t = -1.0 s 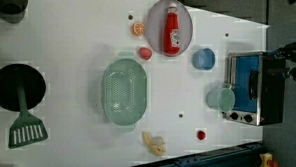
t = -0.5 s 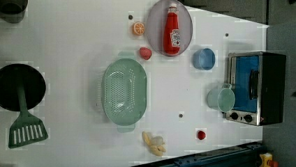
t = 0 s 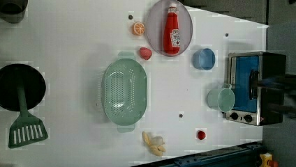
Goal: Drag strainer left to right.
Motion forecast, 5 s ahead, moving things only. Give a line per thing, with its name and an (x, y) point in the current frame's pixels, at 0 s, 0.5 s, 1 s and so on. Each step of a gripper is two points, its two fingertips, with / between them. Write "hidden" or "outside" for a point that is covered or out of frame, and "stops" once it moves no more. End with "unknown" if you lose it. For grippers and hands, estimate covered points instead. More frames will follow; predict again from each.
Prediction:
green oval strainer: (124, 92) (124, 92) (124, 92) (124, 92) (125, 91) (133, 90) (143, 90) (157, 90) (171, 89) (185, 87) (195, 88)
black two-finger gripper: (257, 83)/(265, 107) (160, 98)/(178, 117) (132, 86)/(142, 110) (124, 77)/(129, 101) (127, 87)/(132, 109) (136, 79)/(139, 100) (146, 80)/(147, 101) (161, 80)/(162, 100) (173, 79)/(175, 99) (186, 78)/(187, 97) (196, 78)/(197, 96)

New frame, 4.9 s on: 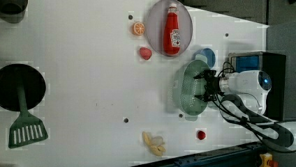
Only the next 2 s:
black two-finger gripper: (194, 78)/(195, 96) (202, 78)/(205, 96) (219, 76)/(224, 95) (263, 69)/(269, 90) (285, 66)/(293, 87)

